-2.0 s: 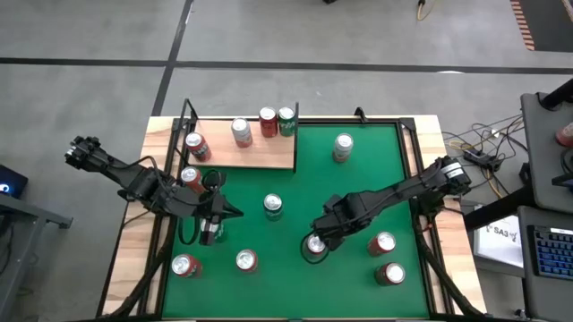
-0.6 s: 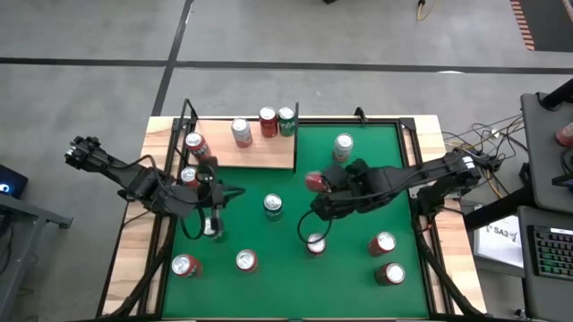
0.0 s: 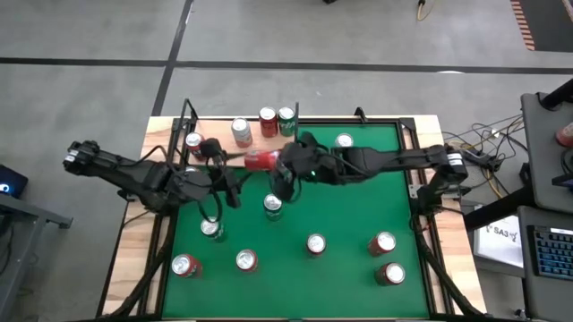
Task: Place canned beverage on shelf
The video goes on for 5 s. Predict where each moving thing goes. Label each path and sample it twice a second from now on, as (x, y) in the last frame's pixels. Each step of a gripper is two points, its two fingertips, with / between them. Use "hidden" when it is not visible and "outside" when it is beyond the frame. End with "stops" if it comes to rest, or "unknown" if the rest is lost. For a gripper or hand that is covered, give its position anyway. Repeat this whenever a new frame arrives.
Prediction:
red soda can: (261, 161) (255, 157) (255, 156) (255, 155) (253, 159) (250, 163) (249, 165) (255, 164) (260, 163) (266, 157) (272, 153)
robot's left gripper: (246, 152)/(253, 168) (248, 150)/(256, 172) (251, 148)/(260, 169) (252, 146)/(260, 163) (255, 149)/(262, 166) (250, 156)/(256, 175) (247, 156)/(252, 176) (253, 156)/(258, 176) (257, 156)/(263, 178) (255, 152)/(261, 175) (250, 147)/(257, 171)
robot's right gripper: (268, 169)/(278, 152) (263, 164)/(272, 148) (260, 163)/(268, 147) (259, 162)/(268, 146) (259, 160)/(269, 139) (268, 168)/(271, 141) (266, 183)/(269, 158) (256, 184)/(258, 159) (254, 178)/(257, 158) (260, 169)/(266, 149) (274, 162)/(283, 145)

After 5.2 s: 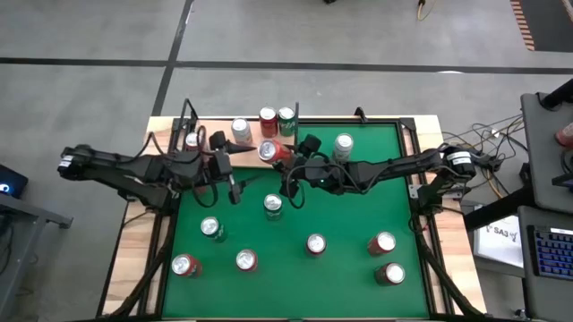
red soda can: (274, 153) (273, 153) (273, 154) (274, 155) (273, 155) (267, 149) (243, 119) (227, 108) (218, 109) (213, 113) (214, 120)
robot's left gripper: (256, 149)/(262, 173) (257, 144)/(266, 167) (258, 140)/(268, 165) (265, 141)/(274, 165) (270, 140)/(279, 162) (267, 138)/(274, 158) (239, 103)/(249, 121) (215, 80)/(227, 94) (209, 93)/(221, 105) (208, 103)/(220, 113) (210, 109)/(222, 118)
robot's right gripper: (274, 163)/(283, 146) (274, 165)/(282, 147) (274, 165)/(282, 147) (274, 165)/(282, 148) (274, 165)/(282, 148) (272, 167)/(283, 145) (277, 162)/(289, 139) (285, 158)/(298, 136) stops

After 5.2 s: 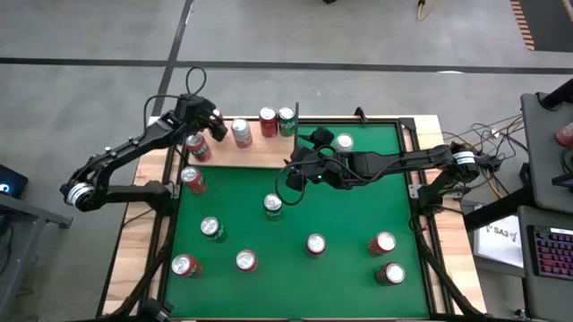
robot's left gripper: (210, 110)/(222, 119) (209, 112)/(222, 122) (208, 109)/(223, 120) (204, 100)/(216, 110) (211, 113)/(212, 114) (208, 117)/(208, 117) (196, 116)/(196, 116) (202, 119)/(202, 119) (200, 123)/(200, 123) (198, 122)/(198, 122) (210, 122)/(210, 122)

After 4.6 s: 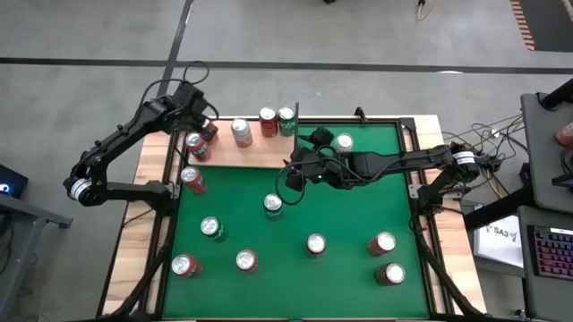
robot's left gripper: (202, 121)/(202, 121) (211, 122)/(211, 122) (209, 121)/(209, 121) (216, 125)/(216, 125) (213, 128)/(213, 128) (209, 130)/(209, 130) (207, 129)/(207, 129) (197, 114)/(197, 114) (203, 118)/(203, 118) stops

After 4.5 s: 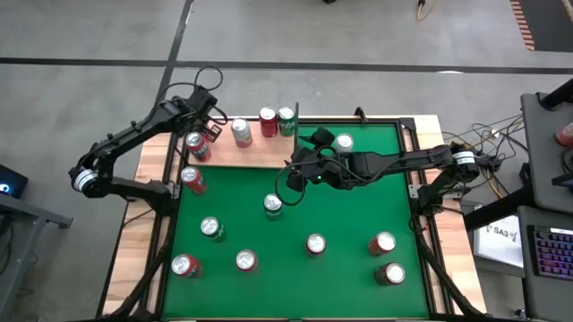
robot's left gripper: (200, 120)/(200, 120) (201, 121)/(201, 121) (198, 121)/(198, 121) (201, 124)/(201, 124) (196, 125)/(196, 125) (196, 127)/(196, 127) (202, 122)/(202, 122) (228, 148)/(228, 148) (234, 162)/(234, 162) stops
robot's right gripper: (286, 160)/(299, 138) (286, 160)/(299, 138) (285, 160)/(299, 138) (285, 160)/(299, 138) (285, 160)/(299, 138) (285, 160)/(299, 138) (286, 161)/(300, 139) (275, 188)/(282, 164) (271, 204)/(275, 180) (272, 214)/(275, 191) (271, 214)/(276, 192)

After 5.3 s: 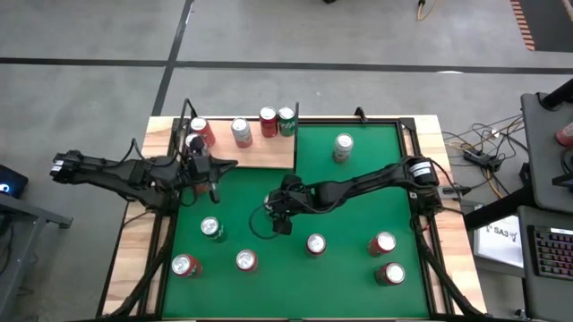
green soda can: (273, 207) (273, 204) (269, 182) (265, 161) (264, 158) (263, 161) (263, 161) (266, 159) (269, 158) (269, 156) (264, 154)
robot's left gripper: (237, 161)/(237, 161) (237, 161)/(237, 161) (230, 155)/(230, 155) (215, 148)/(215, 148) stops
robot's right gripper: (269, 214)/(274, 193) (269, 210)/(274, 194) (254, 187)/(261, 171) (257, 158)/(268, 146) (265, 159)/(275, 146) (264, 157)/(273, 144) (257, 158)/(266, 144) (266, 158)/(274, 144) (266, 156)/(275, 142) (266, 155)/(276, 141) (257, 150)/(266, 136)

